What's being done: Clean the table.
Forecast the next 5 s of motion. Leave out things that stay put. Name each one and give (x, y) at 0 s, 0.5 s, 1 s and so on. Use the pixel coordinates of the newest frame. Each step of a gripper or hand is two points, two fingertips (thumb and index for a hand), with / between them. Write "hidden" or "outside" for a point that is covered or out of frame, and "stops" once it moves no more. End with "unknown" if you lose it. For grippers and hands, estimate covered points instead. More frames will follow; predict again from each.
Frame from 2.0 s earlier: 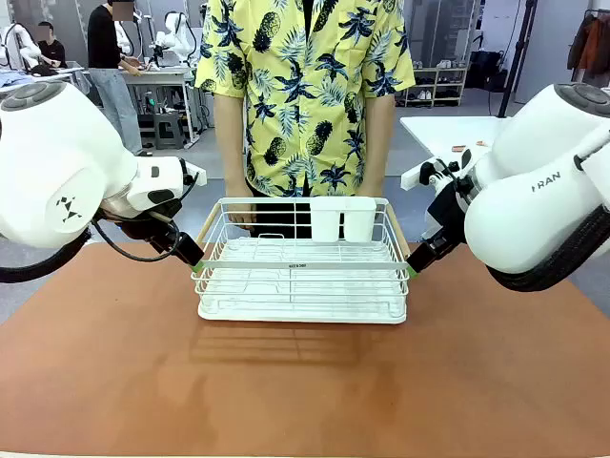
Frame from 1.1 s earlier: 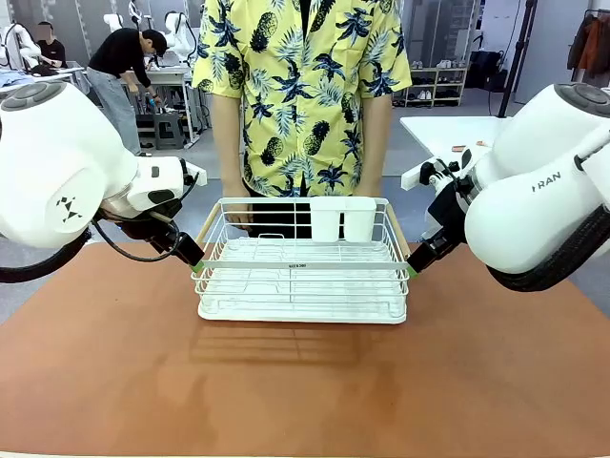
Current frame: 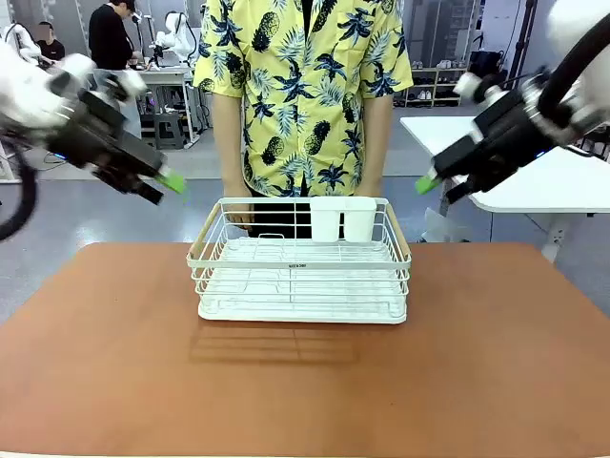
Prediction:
pink lint roller: hidden (478, 148) (478, 148) (478, 148) (478, 148) (478, 148) (478, 148) (470, 145) (455, 141) (389, 138) (286, 144)
hand on the left: (253, 220)/(250, 230) (253, 220)/(250, 230) (253, 220)/(250, 230) (253, 220)/(250, 230) (251, 222)/(248, 232) (264, 230)/(257, 239) (336, 202)/(330, 212) (369, 182)/(362, 193) (376, 168)/(369, 179) (364, 135)/(359, 145) (294, 137)/(289, 146)
hand on the right: (357, 219)/(361, 229) (357, 219)/(361, 229) (357, 219)/(361, 229) (357, 219)/(361, 229) (353, 208)/(358, 219) (361, 181)/(367, 188) (418, 148)/(428, 148) (439, 135)/(450, 132) (434, 135)/(448, 132) (390, 129)/(396, 134) (297, 131)/(298, 138)
robot's left gripper: (181, 190)/(161, 200) (12, 112)/(35, 161) outside outside outside stops
robot's right gripper: (447, 198)/(420, 187) (547, 187)/(547, 144) outside outside outside stops

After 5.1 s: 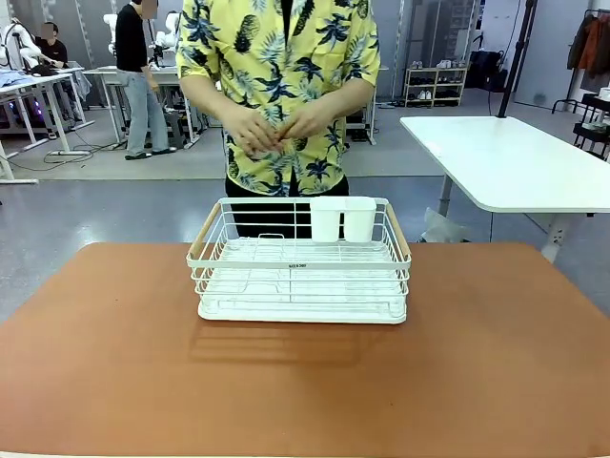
pink lint roller: (268, 146) (247, 140) (165, 136) (127, 151) (116, 152) (108, 148) (98, 150) (92, 154) (90, 155) (90, 152) (91, 150)
hand on the left: (278, 141)/(274, 149) (254, 120)/(246, 144) (162, 129)/(141, 143) (126, 144)/(106, 151) (116, 145)/(95, 151) (109, 142)/(86, 149) (100, 144)/(76, 148) (95, 147)/(72, 152) (94, 148)/(71, 152) (92, 144)/(71, 147) (94, 138)/(74, 138)
hand on the right: (279, 133)/(280, 139) (270, 125)/(253, 140) (367, 195)/(369, 205) (391, 215)/(397, 225) (382, 215)/(387, 225) (369, 213)/(373, 225) stops
robot's left gripper: outside outside outside outside outside (24, 91)/(4, 143) (64, 108)/(39, 156) (73, 120)/(48, 165) (78, 125)/(65, 154) (76, 137)/(73, 144) (76, 134)/(72, 145)

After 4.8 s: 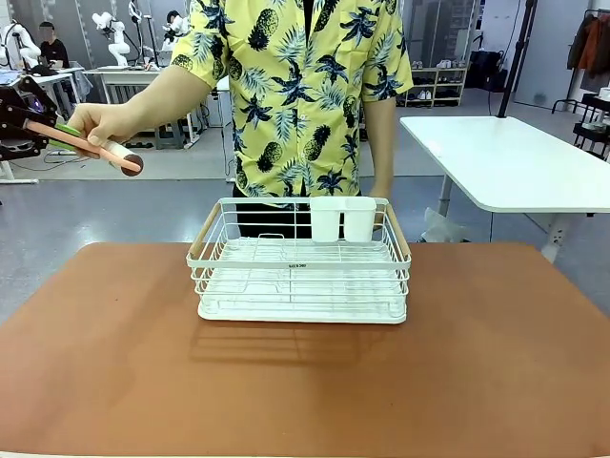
white wire dish rack: (299, 260) (299, 260) (299, 260) (299, 260) (299, 260) (299, 256) (297, 201) (298, 171) (308, 169) (277, 162) (264, 148)
pink lint roller: (91, 151) (91, 150) (91, 150) (91, 150) (91, 150) (91, 150) (91, 150) (91, 150) (93, 151) (100, 158) (128, 192)
hand on the left: (92, 142)/(72, 144) (95, 132)/(76, 128) (178, 186)/(166, 191) (227, 222)/(215, 233) (226, 232)/(205, 244) (229, 231)/(205, 244) (226, 190)/(202, 198) (229, 162)/(210, 176) (234, 157)/(220, 170) (210, 153)/(195, 164) (207, 145)/(189, 156)
hand on the right: (372, 212)/(376, 223) (373, 212)/(378, 223) (380, 214)/(388, 224) (384, 220)/(396, 230) (383, 233)/(403, 244) (381, 239)/(403, 249) (378, 191)/(398, 200) (371, 164)/(389, 176) (381, 160)/(396, 171) (349, 153)/(362, 164) (327, 143)/(342, 154)
robot's left gripper: (75, 138)/(73, 142) (76, 134)/(72, 145) (77, 135)/(72, 145) (77, 135)/(72, 145) (77, 135)/(72, 145) (77, 135)/(72, 145) (77, 135)/(72, 145) (77, 135)/(72, 145) (77, 135)/(72, 145) (85, 140)/(78, 147) (115, 173)/(108, 179)

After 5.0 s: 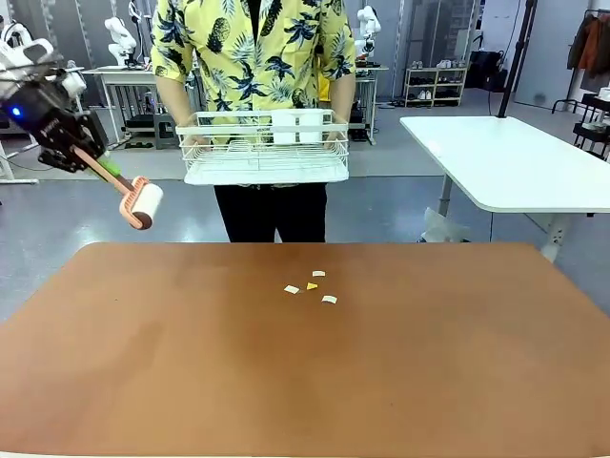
white wire dish rack: (264, 148) (283, 148) (291, 148) (293, 149) (296, 150) (295, 152) (294, 153) stops
pink lint roller: (128, 192) (136, 205) (140, 206) (184, 229) (207, 249) (213, 260) (216, 268) (219, 276) (225, 278) (248, 280) (298, 283)
hand on the left: (207, 145)/(189, 156) (230, 147)/(211, 156) (236, 145)/(217, 156) (237, 145)/(219, 156) (237, 146)/(219, 158) stops
hand on the right: (327, 143)/(342, 154) (348, 140)/(364, 151) (354, 144)/(370, 154) (357, 143)/(373, 154) (359, 144)/(374, 155) (359, 146)/(374, 157) stops
robot's left gripper: (115, 173)/(108, 179) (125, 187)/(118, 193) (131, 189)/(125, 195) (180, 213)/(175, 219) (196, 234)/(190, 239) (203, 245)/(197, 250) (206, 257)/(201, 263) (208, 262)/(203, 267) (208, 262)/(203, 267) (227, 263)/(221, 268) (289, 266)/(284, 272)

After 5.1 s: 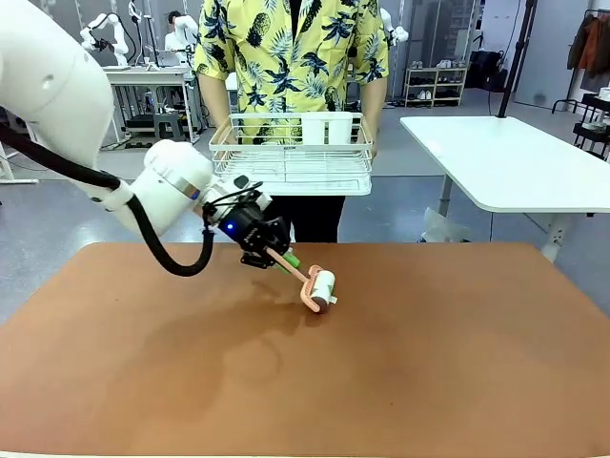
pink lint roller: (310, 283) (347, 278) (341, 240) (293, 228) (213, 245) (206, 250) (218, 256) (227, 260) (227, 260) (261, 261) (297, 261)
robot's left gripper: (297, 266)/(291, 272) (334, 262)/(328, 267) (332, 224)/(325, 230) (284, 208)/(277, 214) (197, 227)/(191, 233) (195, 233)/(189, 238) (209, 238)/(203, 242) (217, 243)/(211, 247) (217, 243)/(211, 247) (249, 244)/(243, 249) (285, 247)/(279, 252)

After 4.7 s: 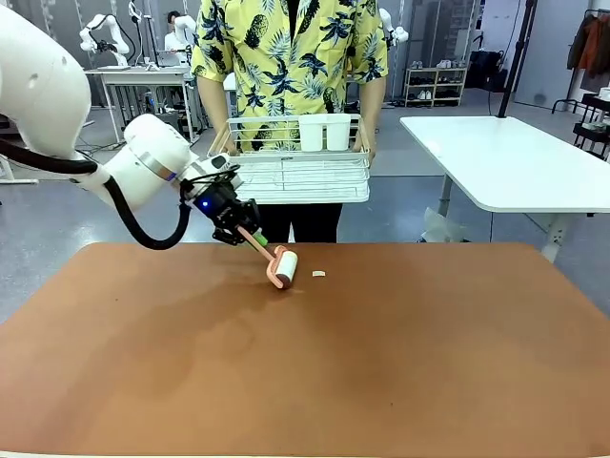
white wire dish rack: (289, 159) (289, 159) (290, 159) (292, 160) (296, 160) (297, 160) (298, 161) (301, 158) (305, 156) (313, 161) (305, 169)
pink lint roller: (274, 261) (311, 261) (348, 260) (345, 239) (295, 204) (196, 203) (113, 211) (89, 213) stops
hand on the left: (234, 153)/(217, 165) outside outside outside outside (240, 152)/(224, 164) (240, 152)/(224, 164) (242, 148)/(226, 160) (246, 145)/(230, 156) (252, 148)/(237, 160) (244, 153)/(230, 166)
hand on the right: (355, 150)/(370, 163) (355, 150)/(370, 163) (355, 150)/(371, 163) (356, 150)/(372, 163) (360, 150)/(376, 162) (362, 150)/(377, 163) (363, 150)/(378, 164) (365, 150)/(380, 163) (368, 149)/(384, 162) (376, 152)/(391, 165) (372, 156)/(386, 170)
robot's left gripper: (264, 245)/(258, 250) (305, 249)/(299, 254) (344, 246)/(338, 251) (342, 225)/(335, 229) (295, 185)/(287, 189) (195, 180)/(186, 182) (92, 185)/(81, 185) stops

